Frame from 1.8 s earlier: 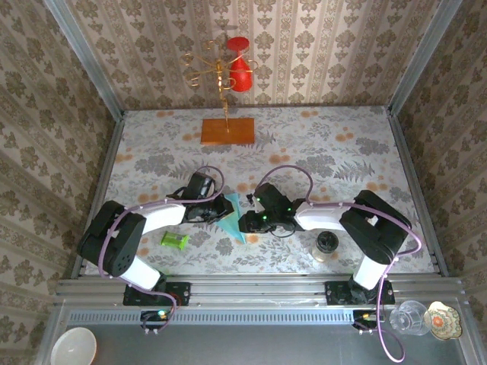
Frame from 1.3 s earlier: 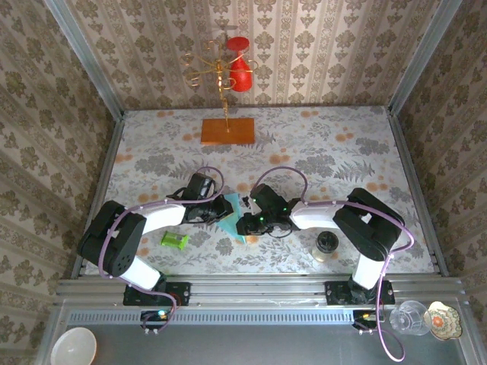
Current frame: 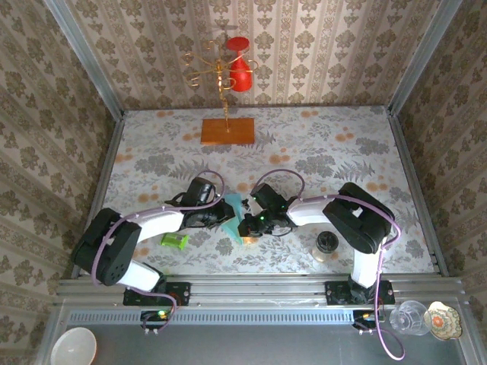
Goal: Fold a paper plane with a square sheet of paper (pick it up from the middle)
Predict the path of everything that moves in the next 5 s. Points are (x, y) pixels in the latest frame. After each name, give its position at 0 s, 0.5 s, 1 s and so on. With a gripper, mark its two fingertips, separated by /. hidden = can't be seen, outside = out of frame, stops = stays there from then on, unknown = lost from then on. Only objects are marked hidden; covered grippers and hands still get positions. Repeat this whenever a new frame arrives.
robot's left gripper: (233, 216)/(235, 215) (234, 218)/(236, 217) (234, 218)/(236, 217) (234, 218)/(236, 217) (234, 218)/(236, 217) (234, 218)/(236, 217) (234, 218)/(236, 216) (232, 204)/(234, 203) stops
robot's right gripper: (240, 234)/(241, 234) (240, 234)/(241, 234) (241, 233)/(245, 234) (242, 229)/(246, 229) (235, 233)/(239, 234) (235, 235)/(238, 235) (237, 236)/(240, 236) (241, 237)/(244, 237) (242, 238)/(245, 237) (243, 222)/(247, 222) (241, 224)/(243, 224)

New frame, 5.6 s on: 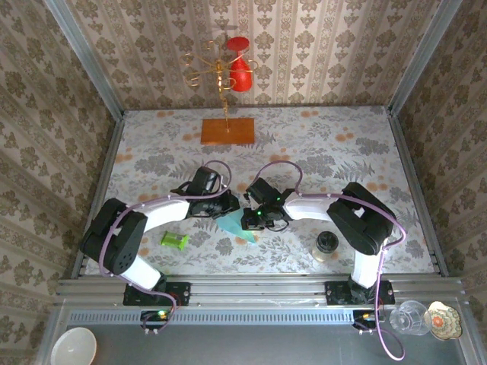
light blue paper: (233, 218) (234, 218) (232, 218) (233, 217) (237, 216) (238, 216) (238, 216) (238, 216) (237, 216) (235, 216) (231, 204)
robot's left gripper: (238, 207)/(239, 207) (237, 215)/(239, 214) (216, 197)/(218, 196) (215, 186)/(216, 185) (234, 214)/(235, 213) (234, 212)/(236, 212) (234, 213)/(235, 212) (234, 213)/(236, 212) (234, 210)/(236, 209) (221, 214)/(226, 210) (212, 215)/(220, 209)
robot's right gripper: (245, 226)/(246, 226) (245, 227)/(246, 227) (247, 227)/(248, 226) (245, 226)/(247, 226) (245, 222)/(248, 222) (243, 221)/(245, 221) (254, 230)/(256, 230) (256, 227)/(262, 227) (258, 229)/(265, 229) (249, 225)/(254, 225) (244, 217)/(245, 217)

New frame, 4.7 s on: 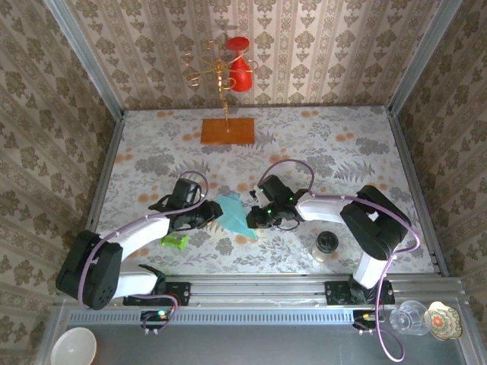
light blue paper: (234, 215) (229, 196) (226, 186) (225, 182) (224, 182) (225, 185) hidden hidden hidden (242, 199) (241, 195)
robot's left gripper: (215, 217)/(221, 213) (211, 212)/(221, 203) (213, 210)/(222, 197) (215, 202)/(220, 194) (215, 192)/(216, 189) (214, 186)/(215, 185) (209, 174)/(210, 174) (232, 190)/(232, 190) (246, 205)/(246, 206) (235, 191)/(236, 192) (235, 184)/(235, 184)
robot's right gripper: (248, 224)/(250, 224) (240, 204)/(240, 204) (236, 195)/(237, 195) (235, 192)/(236, 192) (235, 193)/(235, 193) (246, 190)/(254, 193) (270, 185)/(281, 189) (286, 192)/(297, 197) (301, 194)/(312, 201) (282, 202)/(289, 205) (251, 201)/(253, 202)

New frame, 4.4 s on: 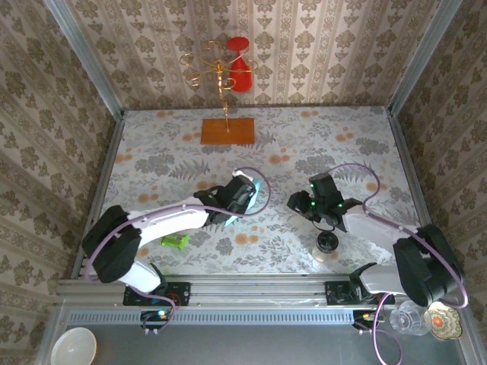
light blue paper: (242, 199) (241, 196) (240, 193) (243, 195) (248, 198) (250, 199) (250, 205) stops
robot's left gripper: (237, 196)/(238, 196) (234, 182)/(234, 182) (238, 190)/(238, 190) (238, 192)/(238, 192) (247, 200)/(248, 200) (252, 200)/(253, 200) (256, 206)/(257, 206) (257, 209)/(258, 210) (254, 210)/(256, 211) (256, 209)/(258, 210) (250, 204)/(258, 209)
robot's right gripper: (291, 202)/(298, 206) (253, 202)/(255, 203) (247, 196)/(249, 197) (257, 196)/(259, 196) (254, 198)/(255, 198) (251, 194)/(252, 195) (262, 199)/(264, 199) (275, 198)/(278, 199) (269, 193)/(279, 199) (260, 190)/(268, 197) (264, 197)/(265, 197)

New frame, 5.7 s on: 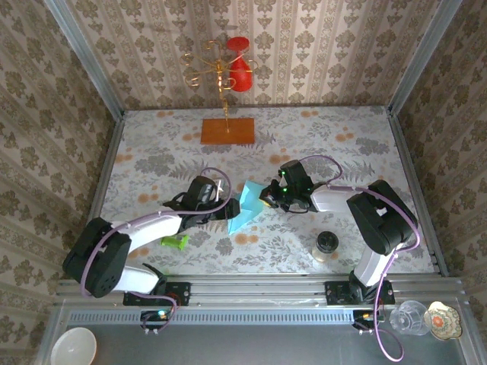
robot's left gripper: (225, 208)/(238, 207) (230, 212)/(241, 210) (237, 210)/(244, 209) (240, 208)/(247, 207) (239, 206)/(245, 204) (227, 216)/(237, 214) (234, 220)/(240, 219) (240, 215)/(241, 215) (240, 215)/(241, 215) (239, 215)/(241, 214) (231, 216)/(237, 213)
robot's right gripper: (260, 198)/(261, 198) (259, 198)/(260, 198) (259, 198)/(259, 199) (258, 199)/(259, 199) (258, 199)/(259, 199) (259, 199)/(259, 199) (258, 199)/(259, 200) (258, 200)/(263, 204) (258, 198)/(264, 200) (240, 202)/(244, 203) (242, 203)/(246, 203)

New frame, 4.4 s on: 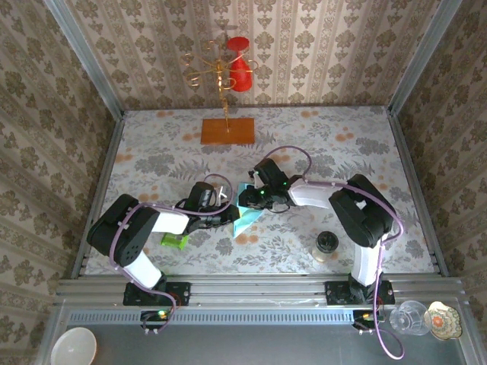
light blue paper: (248, 208) (247, 209) (247, 209) (248, 210) (251, 210) (252, 209) (253, 208) (253, 208) (253, 207) (256, 202) (258, 200)
robot's left gripper: (239, 215)/(241, 214) (234, 215)/(239, 213) (232, 217)/(235, 216) (239, 215)/(240, 215) (239, 216)/(240, 215) (239, 215)/(240, 215) (239, 215)/(240, 215) (239, 215)/(240, 215) (236, 215)/(239, 214) (240, 210)/(250, 213) (246, 211)/(255, 220)
robot's right gripper: (241, 202)/(245, 203) (242, 203)/(246, 203) (242, 203)/(246, 203) (246, 204)/(250, 205) (252, 200)/(258, 202) (270, 207)/(278, 212) (263, 210)/(268, 213) (256, 210)/(260, 213) (260, 214)/(260, 214) (261, 207)/(262, 207) (262, 205)/(262, 206)

